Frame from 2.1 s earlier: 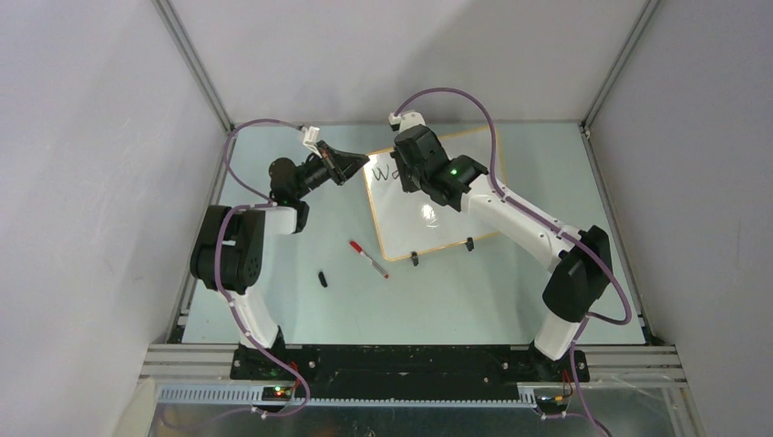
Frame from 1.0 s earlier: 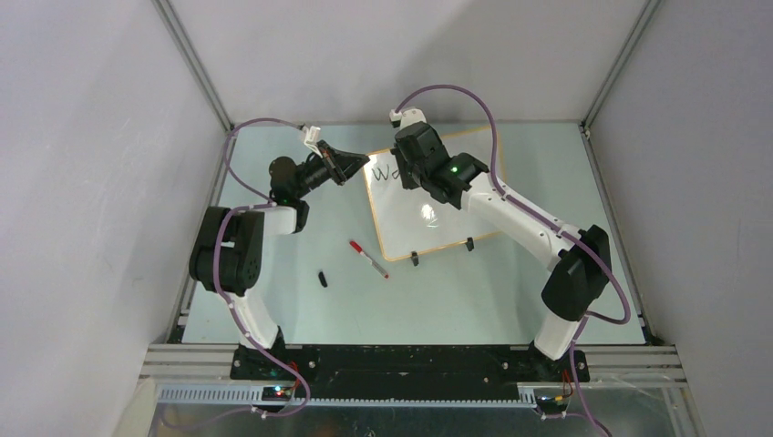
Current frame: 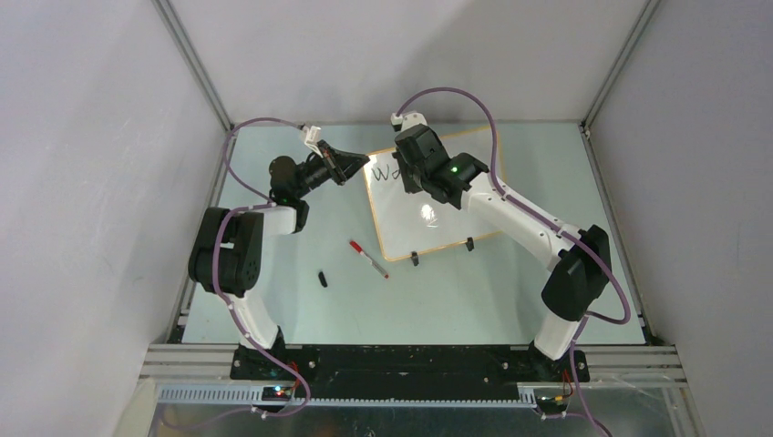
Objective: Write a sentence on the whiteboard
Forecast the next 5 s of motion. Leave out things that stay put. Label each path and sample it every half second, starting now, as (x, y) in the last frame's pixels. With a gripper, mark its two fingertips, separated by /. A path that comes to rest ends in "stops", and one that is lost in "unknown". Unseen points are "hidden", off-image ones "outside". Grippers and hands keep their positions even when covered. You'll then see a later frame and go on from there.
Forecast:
black marker: hidden (417, 153) (420, 169) (423, 161) (423, 162) (422, 166) (422, 168) (422, 168) (418, 171) stops
robot's right gripper: (410, 177)/(412, 176) (418, 154)/(420, 154) (421, 170)/(424, 169) (424, 161)/(426, 161) (423, 161)/(425, 160) (422, 166)/(424, 165) (422, 168)/(424, 168) (422, 169)/(424, 168) (419, 172)/(421, 172) stops

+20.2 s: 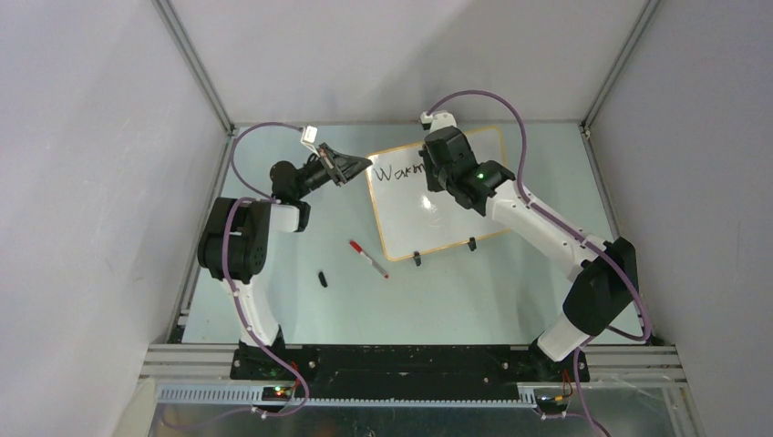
black marker: (426, 169) (429, 168) (439, 171) (440, 174) (446, 179) (445, 180) (451, 167) (457, 153) (452, 153) (441, 162) (440, 163)
robot's left gripper: (371, 161)/(371, 161) (371, 161)/(371, 161) (371, 163)/(372, 164) (361, 182)/(369, 186) (357, 178)/(367, 184) (356, 182)/(367, 187) (356, 180)/(368, 186) (358, 182)/(369, 187) (367, 188)/(373, 191) (375, 185)/(376, 186) (377, 185)/(377, 185)
robot's right gripper: (433, 174)/(435, 173) (433, 172)/(435, 171) (439, 171)/(442, 170) (439, 174)/(441, 174) (445, 180)/(447, 180) (443, 177)/(445, 177) (453, 148)/(455, 148) (469, 107)/(472, 107) (449, 153)/(451, 153) (439, 167)/(441, 166) (441, 166)/(443, 165)

